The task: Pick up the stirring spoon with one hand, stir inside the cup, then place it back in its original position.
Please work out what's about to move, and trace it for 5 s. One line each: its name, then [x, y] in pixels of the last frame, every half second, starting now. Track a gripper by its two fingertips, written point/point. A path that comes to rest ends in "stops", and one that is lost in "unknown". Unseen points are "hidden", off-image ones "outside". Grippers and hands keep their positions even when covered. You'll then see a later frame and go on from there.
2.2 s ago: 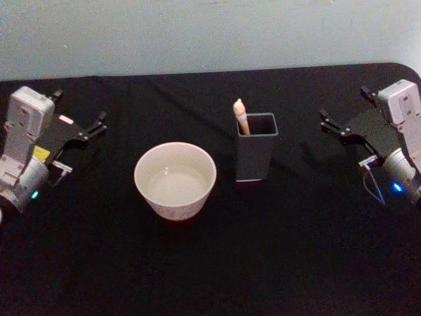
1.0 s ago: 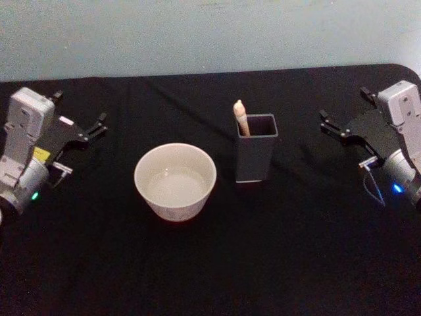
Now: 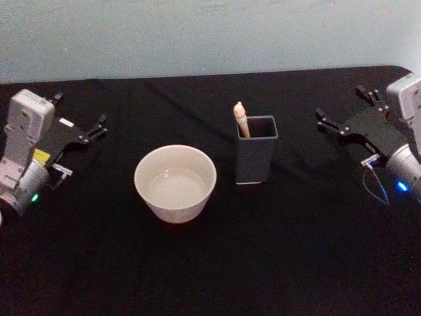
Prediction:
spoon with cream handle: [247, 134] [247, 134] [247, 134] [247, 134] [247, 134] [247, 134] [247, 134] [248, 133] [251, 125] [252, 92] [253, 52]
robot's right gripper: [320, 108]/[358, 85] [294, 103]/[328, 80] [255, 120]/[284, 93] [235, 121]/[264, 96] [225, 120]/[254, 95] [223, 120]/[251, 94] [227, 116]/[247, 97] [235, 110]/[242, 103] [238, 104]/[245, 98] [252, 55]/[260, 49] [259, 7]/[268, 3]

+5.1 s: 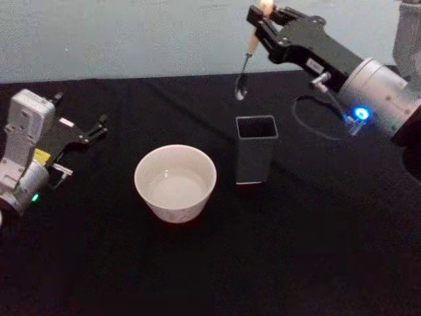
spoon with cream handle: [253, 44] [228, 83] [202, 123] [187, 140] [186, 141] [187, 146] [186, 156] [181, 167] [178, 156] [179, 144] [175, 151]
robot's right gripper: [255, 5]/[264, 1] [208, 49]/[216, 43] [193, 100]/[200, 94] [185, 117]/[192, 111] [182, 114]/[189, 108] [188, 119]/[195, 113] [191, 129]/[198, 122] [173, 143]/[180, 136] [158, 131]/[165, 123] [174, 117]/[181, 110] [185, 127]/[192, 119]

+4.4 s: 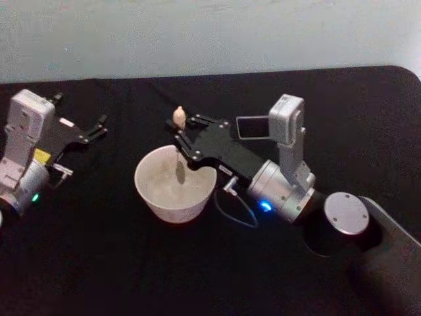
spoon with cream handle: [180, 143] [176, 150] [173, 157] [173, 159] [180, 153] [187, 148] [182, 154] [172, 153] [167, 143] [177, 132] [190, 120]
robot's right gripper: [170, 118]/[177, 111] [185, 122]/[192, 115] [174, 139]/[181, 132] [156, 134]/[163, 127] [163, 117]/[170, 111] [178, 117]/[185, 111] [176, 134]/[183, 127] [157, 138]/[164, 131] [156, 120]/[164, 113] [169, 116]/[176, 110] [184, 82]/[192, 76]

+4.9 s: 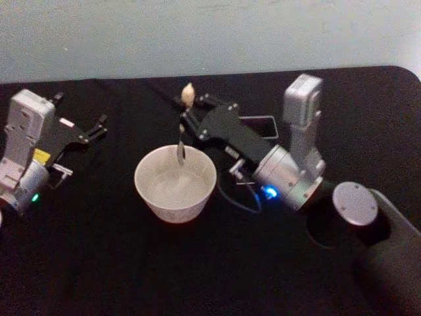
spoon with cream handle: [184, 122] [213, 112] [241, 102] [270, 92] [266, 101] [263, 115] [259, 129] [257, 130] [248, 135] stops
robot's right gripper: [177, 97]/[185, 91] [225, 33]/[234, 28] [270, 32]/[279, 27] [273, 61]/[282, 56] [270, 68]/[278, 64] [262, 92]/[271, 87] [258, 103]/[266, 99] [257, 103]/[268, 97] [247, 107]/[276, 91] [245, 108]/[282, 87] [292, 69]/[333, 57]

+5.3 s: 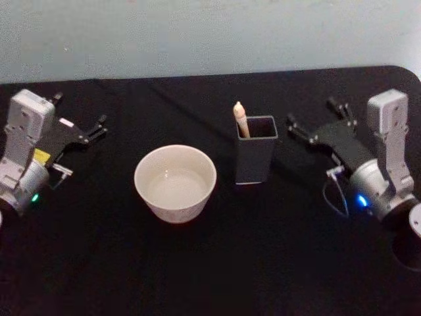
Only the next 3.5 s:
robot's right gripper: [291, 110]/[330, 95] [290, 130]/[327, 114] stops

